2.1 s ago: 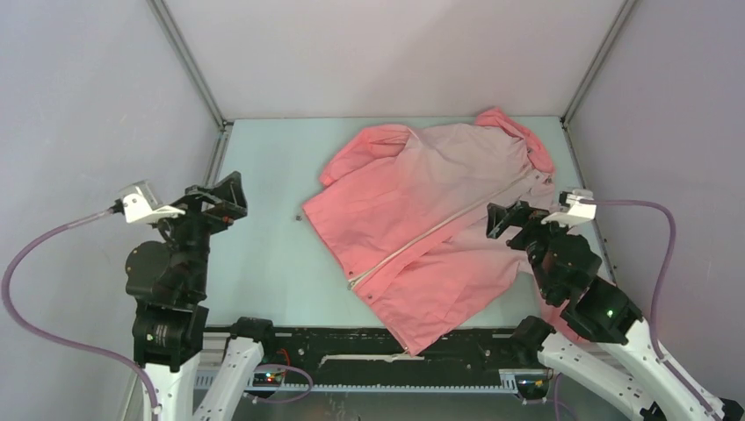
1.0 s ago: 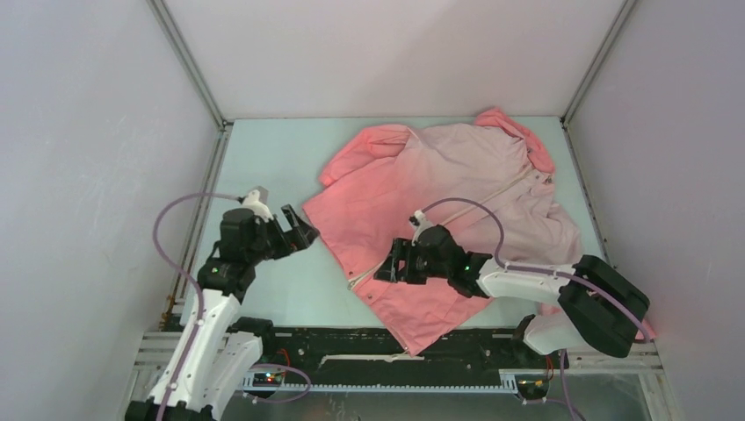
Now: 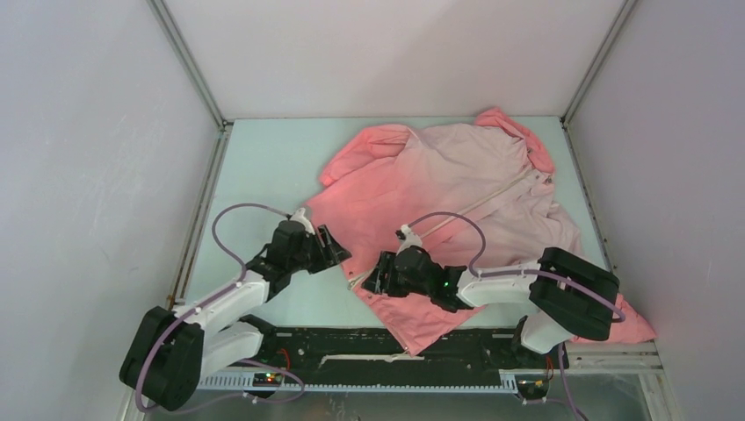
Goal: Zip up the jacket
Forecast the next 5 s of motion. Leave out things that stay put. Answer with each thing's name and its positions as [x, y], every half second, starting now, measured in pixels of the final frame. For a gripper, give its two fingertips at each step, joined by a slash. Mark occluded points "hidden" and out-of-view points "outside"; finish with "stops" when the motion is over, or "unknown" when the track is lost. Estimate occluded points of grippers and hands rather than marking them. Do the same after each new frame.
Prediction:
robot's left gripper: [335, 259]/[349, 254] [339, 265]/[349, 262] [349, 283]/[361, 280] [359, 284]/[361, 284] [360, 282]/[361, 282] [363, 284]/[364, 284] [364, 285]/[365, 285] [358, 287]/[366, 285] [335, 266]/[351, 258] [338, 270]/[349, 264] [346, 272]/[350, 269]

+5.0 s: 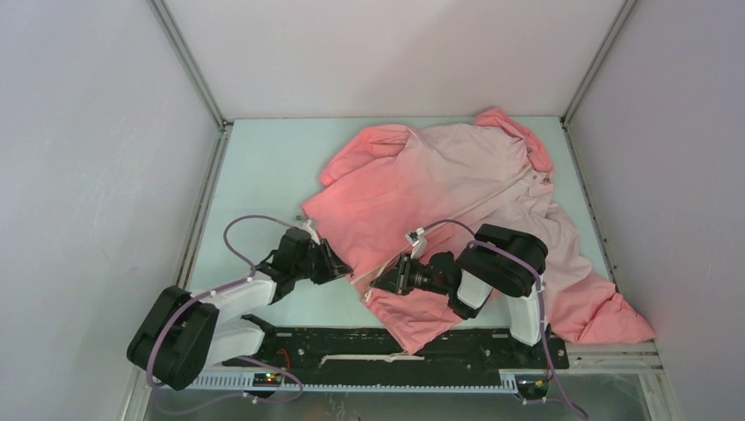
robot's left gripper: [346, 272]/[350, 270] [354, 269]/[354, 269] [354, 258]/[356, 257] [362, 257]/[362, 257] [362, 250]/[362, 250] [362, 245]/[362, 245] [364, 243]/[364, 243] [347, 255]/[357, 254] [361, 277]/[367, 280] [368, 283]/[371, 284] [362, 271]/[369, 275]
robot's right gripper: [370, 282]/[371, 282] [371, 281]/[371, 281] [371, 278]/[371, 278] [372, 276]/[372, 276] [373, 263]/[373, 263] [372, 259]/[372, 259] [373, 256]/[373, 256] [376, 271]/[376, 271] stops

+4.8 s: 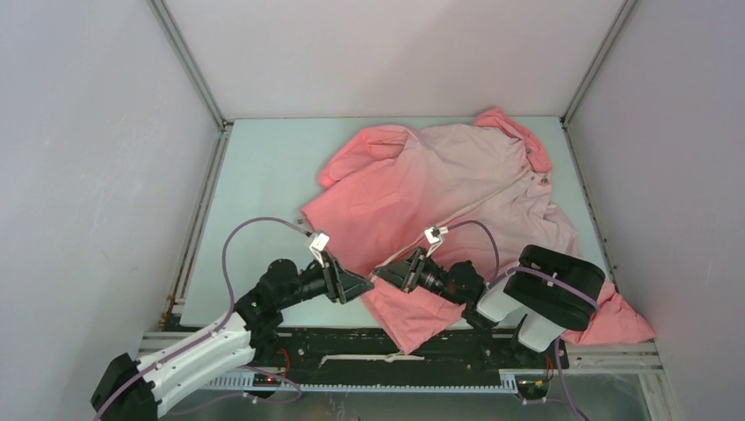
robot's left gripper: [365, 278]/[373, 283] [365, 275]/[371, 278] [370, 280]/[373, 282] [371, 283]/[371, 283] [368, 285]/[368, 285] [372, 288]/[372, 288] [371, 286]/[371, 286] [376, 283]/[376, 283] [380, 284]/[380, 284] stops
robot's right gripper: [374, 269]/[374, 269] [374, 269]/[374, 269] [375, 268]/[375, 268] [376, 270]/[377, 270] [383, 281]/[391, 276] [393, 288]/[393, 270] [385, 279]/[384, 257] [395, 257]/[408, 251] [387, 266]/[396, 265] [382, 268]/[385, 266] [378, 273]/[379, 272]

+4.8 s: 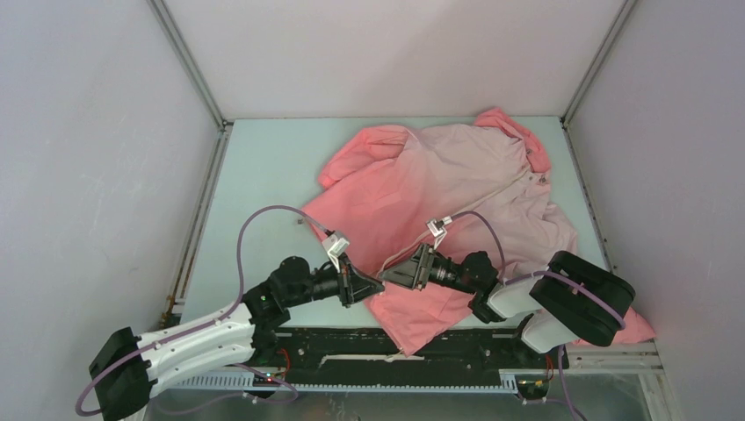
robot's left gripper: [383, 285]/[383, 285] [383, 285]/[383, 285] [373, 275]/[382, 281] [343, 273]/[353, 268] [340, 280]/[348, 277] [353, 272]/[354, 272] [363, 243]/[363, 243] [379, 247]/[379, 247] [386, 243]/[386, 243] [387, 242]/[387, 242] [373, 250]/[379, 251]
robot's right gripper: [378, 274]/[379, 272] [377, 273]/[377, 273] [385, 272]/[385, 272] [391, 272]/[391, 272] [395, 271]/[395, 271] [395, 272]/[395, 272] [397, 267]/[397, 267] [393, 260]/[393, 260] [390, 253]/[390, 253] [390, 249]/[390, 249] [411, 265]/[411, 265]

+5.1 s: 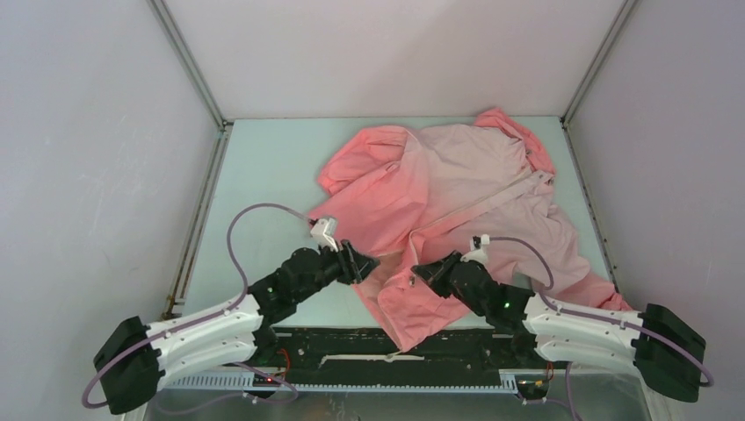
robot's left gripper: [368, 258]/[378, 259] [351, 236]/[377, 248] [358, 254]/[375, 270] [361, 260]/[370, 268] [376, 245]/[376, 245] [397, 247]/[397, 247] [399, 239]/[399, 239] stops
robot's right gripper: [415, 269]/[415, 269] [424, 282]/[424, 282] [426, 278]/[426, 278] [426, 278]/[426, 278] [424, 278]/[424, 278] [410, 262]/[410, 262] [405, 260]/[405, 260] [416, 255]/[416, 255] [411, 251]/[411, 251] stops

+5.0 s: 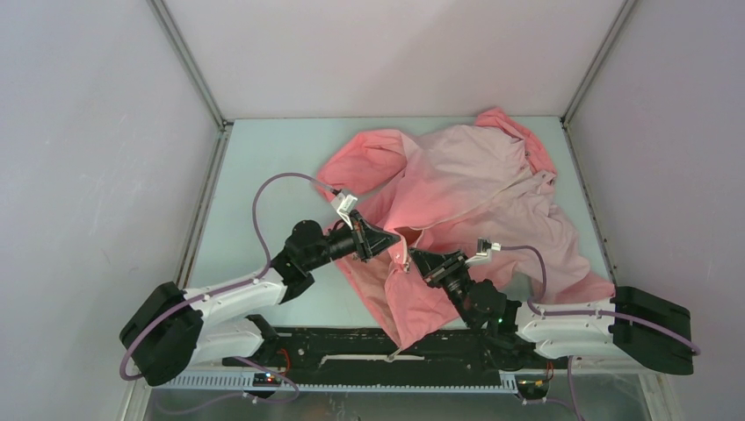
robot's left gripper: [400, 236]/[400, 236] [400, 235]/[400, 235] [401, 235]/[401, 235] [397, 242]/[397, 242] [396, 245]/[396, 245] [393, 245]/[393, 245] [393, 250]/[393, 250] [388, 247]/[392, 250] [386, 247]/[395, 251] [378, 252]/[390, 254] [384, 252]/[394, 252]

